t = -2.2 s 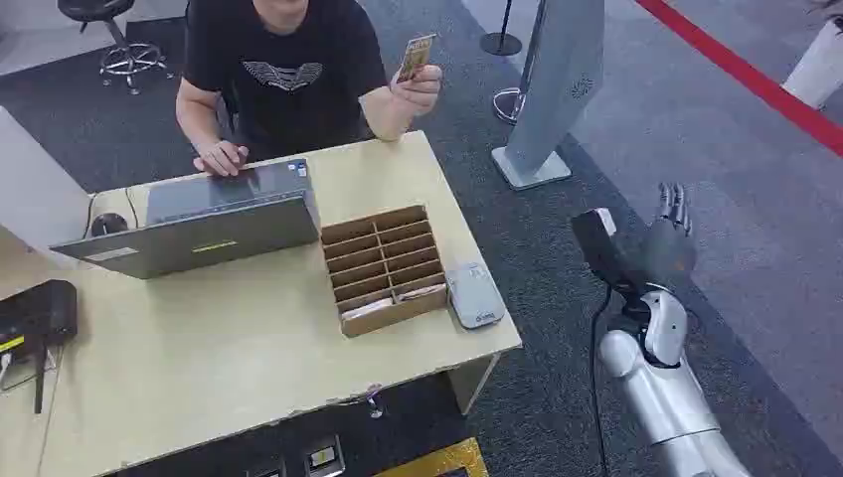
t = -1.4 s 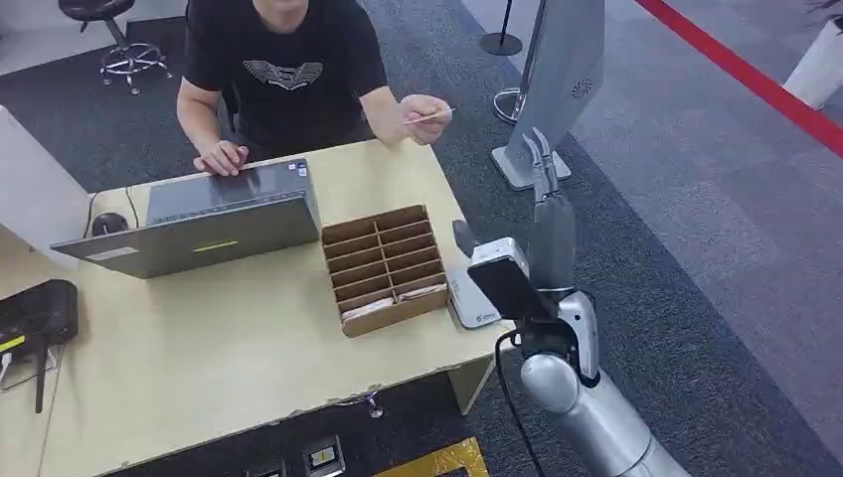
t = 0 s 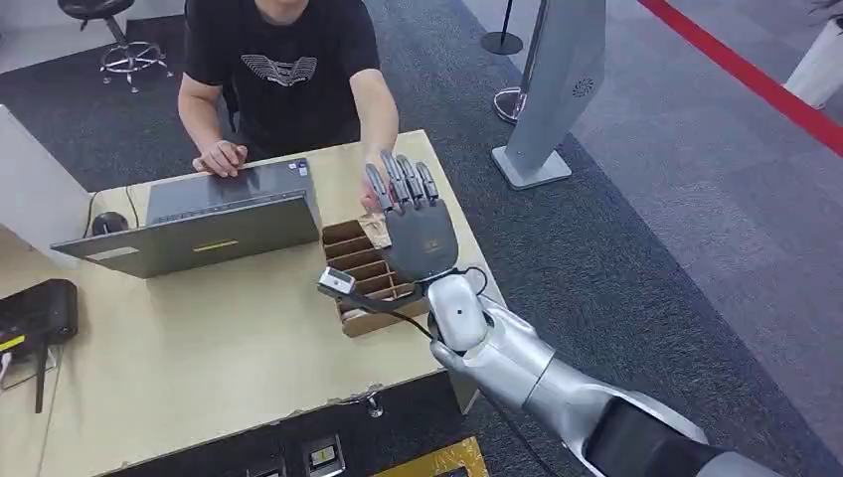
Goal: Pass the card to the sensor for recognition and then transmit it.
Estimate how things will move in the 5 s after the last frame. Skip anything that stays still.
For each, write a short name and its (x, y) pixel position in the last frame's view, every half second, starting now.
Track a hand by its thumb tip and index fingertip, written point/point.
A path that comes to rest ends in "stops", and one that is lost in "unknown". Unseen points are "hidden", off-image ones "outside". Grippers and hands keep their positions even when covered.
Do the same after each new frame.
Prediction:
tan printed card: (375, 229) (375, 225) hidden hidden hidden hidden hidden hidden hidden (465, 241) (438, 264)
yellow printed card: hidden hidden hidden hidden hidden (419, 293) (417, 295) (411, 308) stops
folded white paper: hidden hidden hidden hidden hidden (421, 293) (418, 296) (412, 310) stops
robot hand: (378, 242)/(369, 166) (376, 231)/(368, 196) (381, 232)/(375, 211) (389, 231)/(385, 211) (433, 233)/(429, 213) (485, 236)/(482, 215) (485, 251)/(481, 232) (474, 264)/(472, 246) (471, 254)/(469, 240) (470, 238)/(468, 228) (449, 265)/(445, 254)
human hand on the right: (367, 206)/(382, 212) (367, 204)/(381, 211) (362, 166)/(374, 169) (295, 133)/(288, 136) (284, 127)/(274, 133) (292, 128)/(283, 137) stops

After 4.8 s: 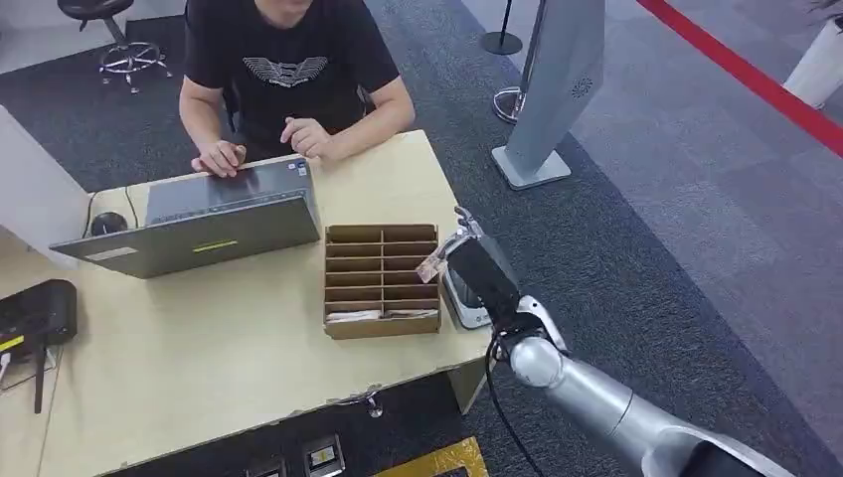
tan printed card: (433, 264) (444, 264) (478, 258) (469, 274) (463, 287) (460, 298) (458, 309) (459, 307) (474, 296) (502, 281) (498, 290)
robot hand: (445, 265)/(441, 253) (454, 266)/(450, 254) (483, 258)/(478, 246) (474, 272)/(470, 262) (468, 285)/(464, 275) (464, 295)/(460, 285) (460, 306)/(456, 294) (461, 305)/(456, 294) (477, 293)/(473, 282) (506, 277)/(503, 264) (500, 287)/(495, 277)

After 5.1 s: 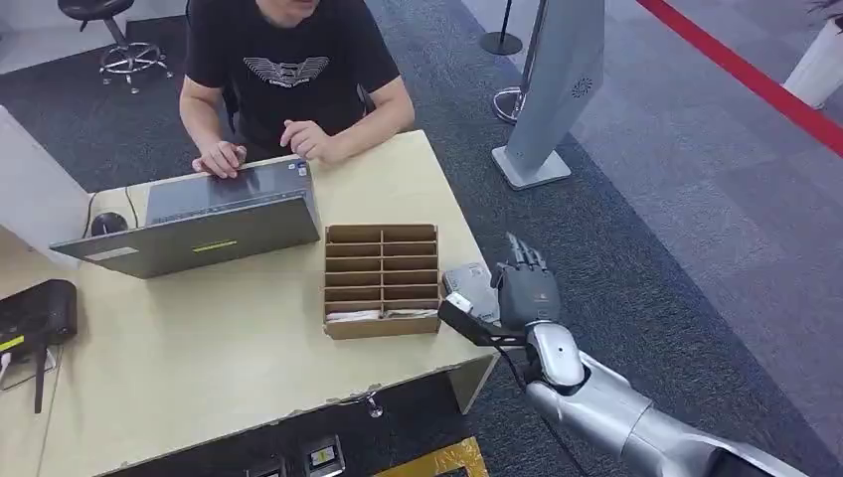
tan printed card: (497, 291) (489, 295) (494, 263) (499, 231) (460, 212) (396, 210) (373, 208) (366, 161) (364, 156) (363, 161) (362, 166)
yellow printed card: (410, 311) (410, 311) (412, 302) (415, 294) (415, 294) hidden hidden hidden hidden hidden hidden
folded white paper: (411, 314) (411, 314) (414, 304) (418, 294) (418, 294) hidden hidden hidden hidden hidden hidden
robot hand: (499, 289)/(494, 279) (493, 291)/(487, 282) (499, 260)/(495, 246) (506, 228)/(503, 211) (463, 215)/(455, 199) (401, 209)/(392, 196) (376, 219)/(366, 200) (359, 234)/(354, 182) (359, 267)/(346, 203) (364, 305)/(340, 234) (369, 343)/(333, 265)
human hand on the right: (291, 132)/(282, 145) (295, 134)/(286, 146) (322, 175)/(319, 190) (349, 216)/(352, 233) (420, 173)/(452, 188) (372, 180)/(387, 197) (344, 175)/(364, 195) (352, 141)/(360, 161) (354, 142)/(362, 159) (356, 152)/(364, 164) (357, 162)/(366, 170)

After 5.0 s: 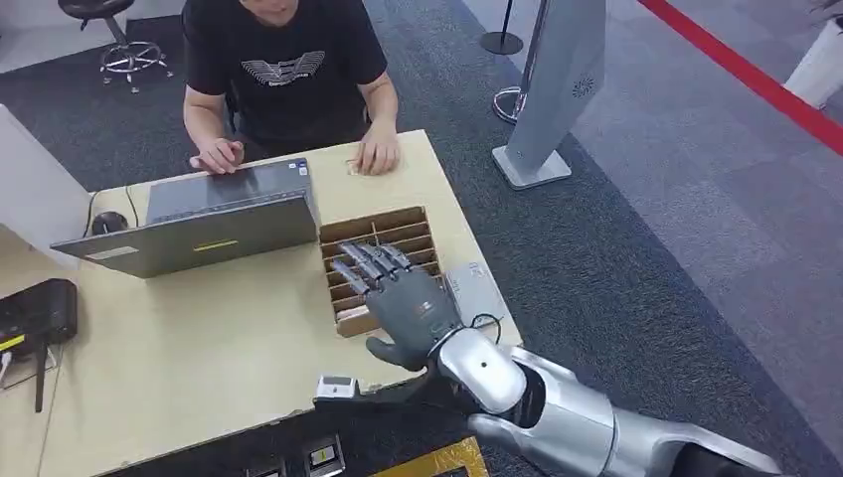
robot hand: (369, 343)/(333, 265) (377, 337)/(352, 260) (386, 333)/(369, 258) (396, 334)/(385, 260) (407, 335)/(401, 263) (415, 333)/(410, 263) (419, 330)/(415, 261) (421, 325)/(418, 262) (420, 321)/(419, 267) (419, 317)/(420, 272) (420, 311)/(421, 275)

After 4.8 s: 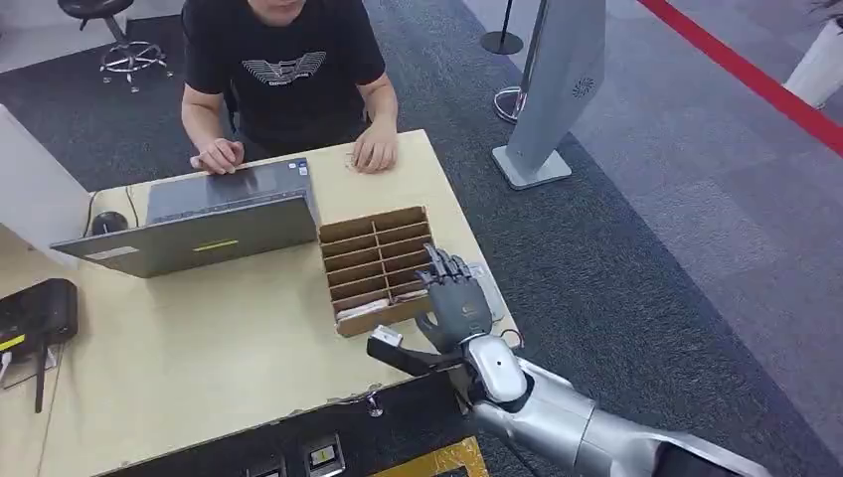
yellow printed card: (415, 294) (414, 292) (412, 290) (411, 283) (412, 253) (396, 231) (358, 220) (341, 216) (348, 175) (363, 138) (367, 145)
folded white paper: (418, 294) (417, 293) (416, 293) (415, 291) (414, 281) (414, 277) hidden hidden hidden hidden hidden
robot hand: (419, 315)/(420, 275) (422, 306)/(422, 275) (424, 297)/(424, 275) (427, 286)/(426, 271) (428, 264)/(426, 251) (412, 244)/(411, 231) (373, 232)/(371, 217) (354, 243)/(352, 207) (346, 258)/(344, 196) (362, 270)/(373, 193) (405, 276)/(441, 203)
human hand on the right: (353, 159)/(360, 167) (353, 159)/(359, 167) (352, 159)/(359, 167) (352, 157)/(359, 165) (355, 144)/(363, 156) (365, 141)/(365, 179) (358, 163)/(345, 208) (349, 176)/(346, 204) (358, 153)/(361, 167) (372, 129)/(376, 136) (376, 138)/(379, 145)

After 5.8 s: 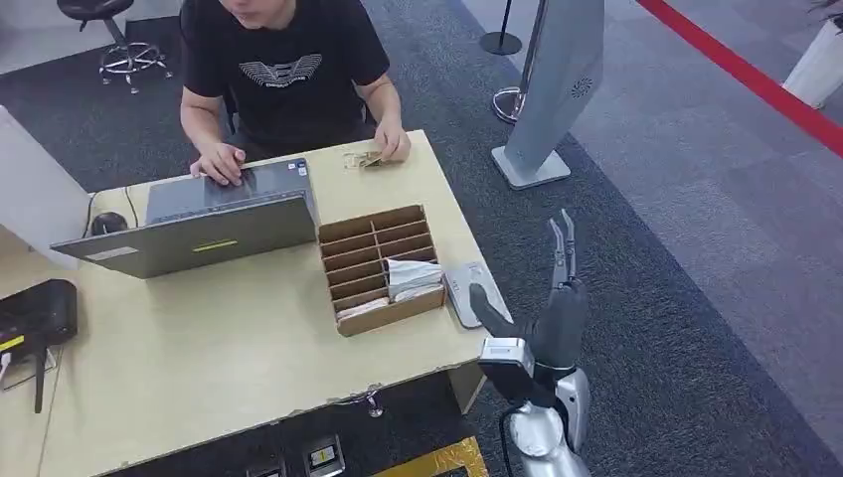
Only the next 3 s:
robot hand: (474, 286)/(551, 220) (469, 294)/(540, 228) (433, 308)/(494, 236) (468, 319)/(515, 244) (522, 328)/(553, 253) (569, 366)/(596, 313) (563, 430)/(588, 393)

